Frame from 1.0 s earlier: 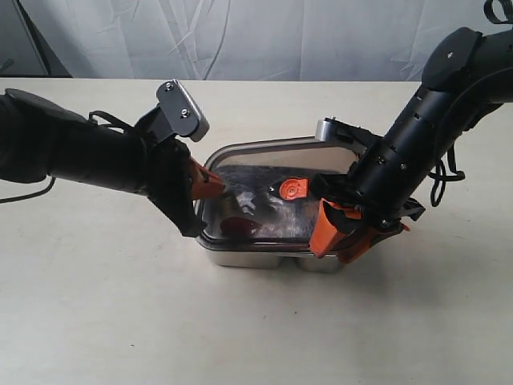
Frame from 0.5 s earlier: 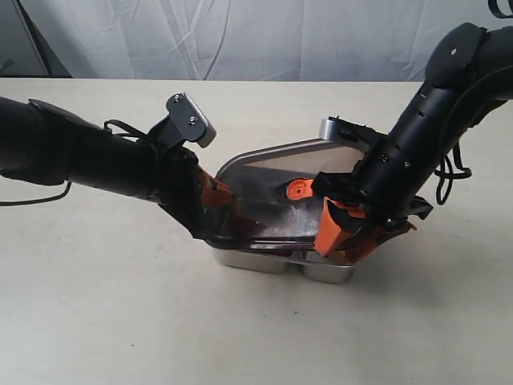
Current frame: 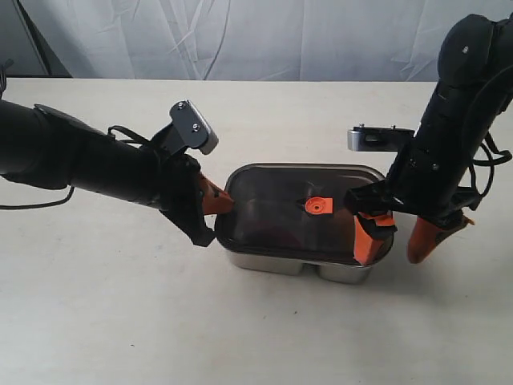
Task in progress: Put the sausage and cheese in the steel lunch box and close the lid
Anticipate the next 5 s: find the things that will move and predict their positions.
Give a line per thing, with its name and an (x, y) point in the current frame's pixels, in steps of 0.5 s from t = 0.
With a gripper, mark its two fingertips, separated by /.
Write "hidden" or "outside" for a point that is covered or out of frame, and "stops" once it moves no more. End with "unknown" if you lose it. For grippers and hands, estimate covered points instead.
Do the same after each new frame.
robot's left gripper: (227, 205)/(227, 205) (227, 205)/(227, 205) (226, 205)/(227, 205) (226, 206)/(227, 207) (216, 156)/(216, 156) outside outside outside outside outside outside
robot's right gripper: (358, 261)/(408, 256) (361, 258)/(416, 249) (366, 184)/(367, 184) (360, 203)/(361, 203) (363, 127)/(363, 127) (384, 38)/(384, 38) (432, 137)/(432, 137) (425, 216)/(425, 216) (424, 216)/(424, 216) (424, 216)/(424, 216) outside

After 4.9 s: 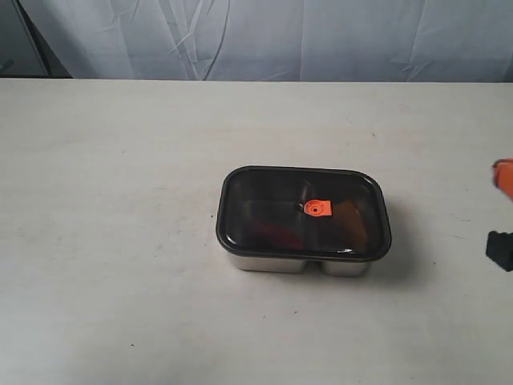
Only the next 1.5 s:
robot's right gripper: (493, 176)/(493, 176) outside outside outside

